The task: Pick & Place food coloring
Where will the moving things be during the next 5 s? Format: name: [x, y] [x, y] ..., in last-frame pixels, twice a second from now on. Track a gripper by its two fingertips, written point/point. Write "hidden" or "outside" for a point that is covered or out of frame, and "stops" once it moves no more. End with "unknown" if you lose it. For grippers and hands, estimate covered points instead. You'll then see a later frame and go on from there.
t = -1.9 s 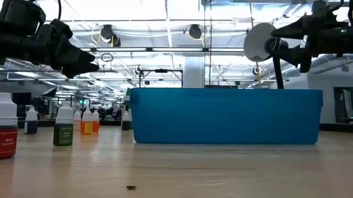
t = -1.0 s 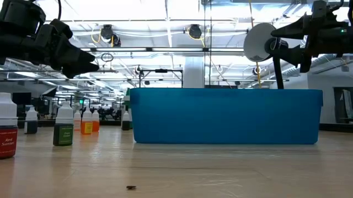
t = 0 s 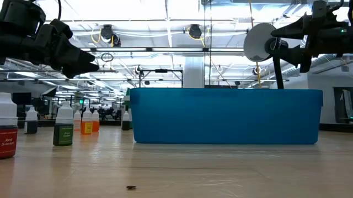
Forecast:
robot's right gripper: [270, 37]/[270, 51] [270, 37]/[270, 51] [270, 37]/[270, 51] [270, 37]/[270, 51] [270, 37]/[270, 51] [271, 33]/[270, 49] [270, 34]/[271, 50] [269, 45]/[273, 55] [246, 29]/[253, 37] [224, 75]/[232, 74] [227, 93]/[235, 91]

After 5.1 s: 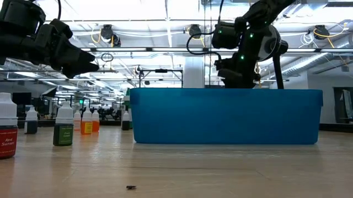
purple-capped bottle: hidden hidden hidden hidden hidden [248, 69] hidden hidden hidden [254, 102] [254, 102]
robot's right gripper: [227, 95]/[235, 92] [227, 95]/[235, 92] [227, 100]/[235, 97] [229, 100]/[234, 98] [230, 92]/[232, 90] [231, 48]/[232, 50] [248, 83]/[248, 82] [249, 94]/[249, 93] [254, 86]/[252, 85] [271, 39]/[272, 44] [263, 25]/[258, 35]

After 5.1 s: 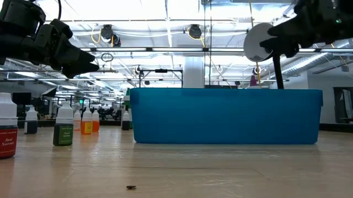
peach food coloring bottle: [77, 120] [77, 120] [77, 120] [77, 120] [77, 120] [77, 120] [77, 120] [77, 120] [77, 120] [91, 97] [112, 63]
robot's left gripper: [101, 69]/[97, 60] [101, 69]/[97, 59] [102, 69]/[101, 59] [79, 102]/[86, 95] [77, 120]/[84, 119] [72, 129]/[77, 132] [78, 126]/[83, 128] [74, 124]/[78, 127] [74, 125]/[77, 126] [82, 114]/[83, 114] [151, 41]/[151, 39]
robot's right gripper: [268, 26]/[262, 35] [272, 39]/[266, 44] [271, 52]/[266, 55] stops

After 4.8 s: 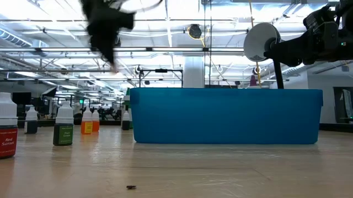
robot's left gripper: [118, 67]/[118, 66] [197, 59]/[197, 58] [202, 113]/[202, 114] [202, 124]/[203, 124] [195, 112]/[195, 112] [161, 83]/[157, 85] [129, 101]/[133, 101] [128, 114]/[133, 116] [126, 128]/[131, 132] [124, 126]/[128, 129] [126, 127]/[127, 128]

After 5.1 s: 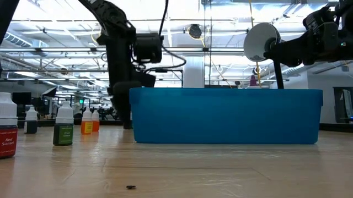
dark food coloring bottle: [127, 120] [154, 54] [219, 71] hidden hidden hidden hidden hidden hidden hidden hidden
orange food coloring bottle: [95, 122] [95, 122] [95, 122] [95, 122] [95, 122] [95, 122] [95, 122] [95, 122] [95, 122] [95, 122] [107, 106]
robot's left gripper: [127, 125]/[128, 126] [159, 59]/[160, 57] [222, 76]/[223, 75] [228, 112]/[230, 112] [230, 126]/[232, 127] [226, 108]/[231, 108] [150, 74]/[151, 74] [101, 95]/[106, 95] [98, 111]/[102, 112] [92, 126]/[95, 128] [93, 126]/[95, 128]

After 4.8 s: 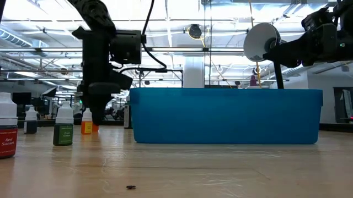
orange food coloring bottle: [95, 122] [125, 82] [159, 57] hidden hidden hidden hidden hidden hidden hidden hidden
robot's left gripper: [94, 126]/[97, 128] [103, 119]/[104, 120] [165, 55]/[165, 53] [189, 101]/[190, 102] [182, 127]/[182, 128] [181, 127]/[184, 130] [161, 69]/[164, 68] [75, 84]/[83, 84] [59, 113]/[66, 115] [59, 123]/[66, 125] [60, 124]/[65, 125]

